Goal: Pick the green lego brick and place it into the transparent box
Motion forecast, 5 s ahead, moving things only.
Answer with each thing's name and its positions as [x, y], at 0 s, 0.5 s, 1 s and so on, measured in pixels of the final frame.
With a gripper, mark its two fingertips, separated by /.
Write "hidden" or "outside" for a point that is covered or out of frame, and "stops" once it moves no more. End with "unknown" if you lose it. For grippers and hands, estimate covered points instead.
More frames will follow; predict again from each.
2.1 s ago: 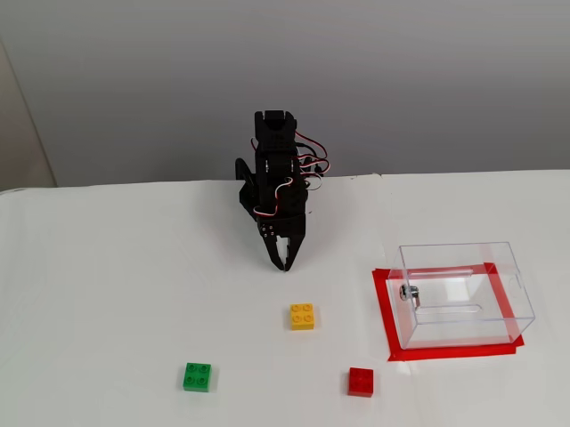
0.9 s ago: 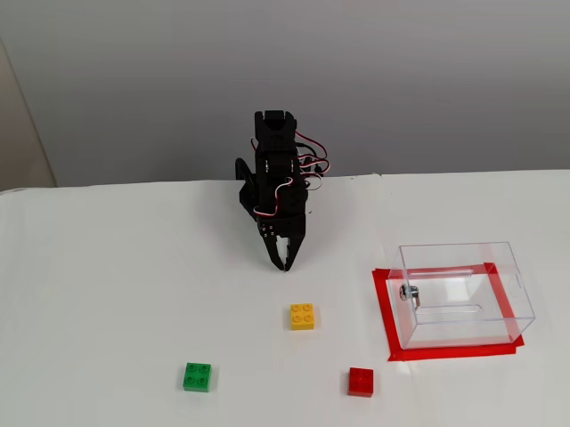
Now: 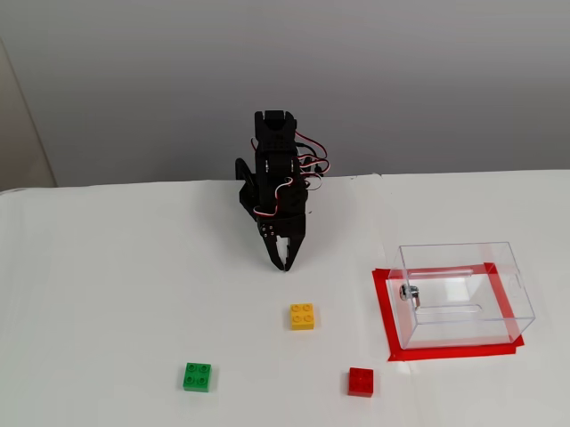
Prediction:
black robot gripper: [282, 270]/[287, 270] [283, 267]/[287, 268] [278, 272]/[282, 273] [263, 296]/[268, 297] [248, 320]/[253, 322] [233, 342]/[238, 344] [215, 360]/[226, 361] [179, 360]/[220, 360] [154, 363]/[220, 367] [158, 375]/[222, 378] [162, 373]/[224, 379]

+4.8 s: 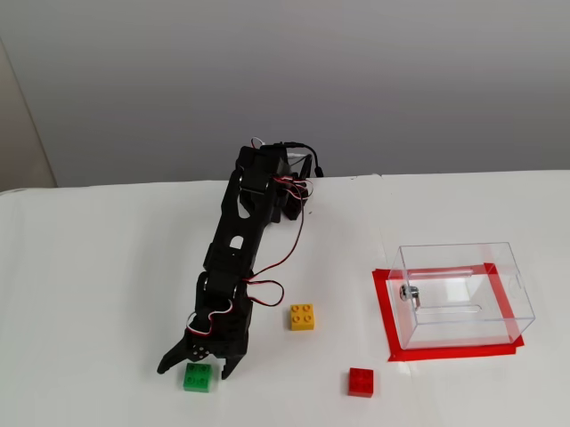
green lego brick: [198, 377] [198, 377] [200, 378] [190, 369] [203, 331] [260, 292] [332, 262] [404, 232] [423, 258] [442, 283] [459, 302]
black robot gripper: [160, 373]/[224, 379] [164, 373]/[224, 380] [178, 376]/[219, 379] [174, 368]/[205, 371] [185, 332]/[219, 336] [243, 297]/[273, 296] [317, 273]/[339, 262] [391, 248]/[405, 228] [412, 264]/[425, 240] [432, 280]/[444, 253] [449, 293]/[460, 263]

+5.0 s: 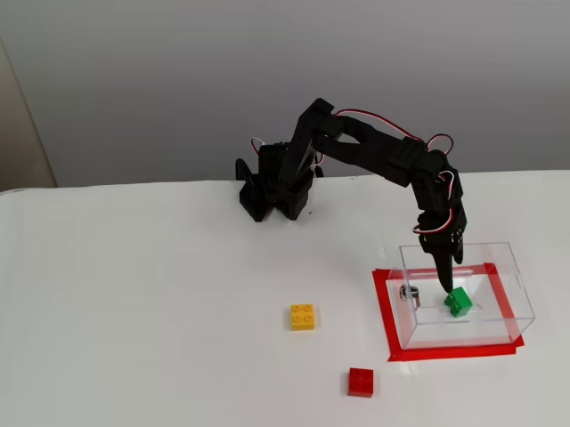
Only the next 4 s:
black robot gripper: [449, 293]/[460, 263] [454, 256]/[457, 251] [407, 247]/[412, 244] [334, 248]/[340, 247] [291, 264]/[296, 264] [284, 284]/[289, 284] [284, 283]/[289, 284] [284, 273]/[289, 274] [284, 270]/[289, 271]

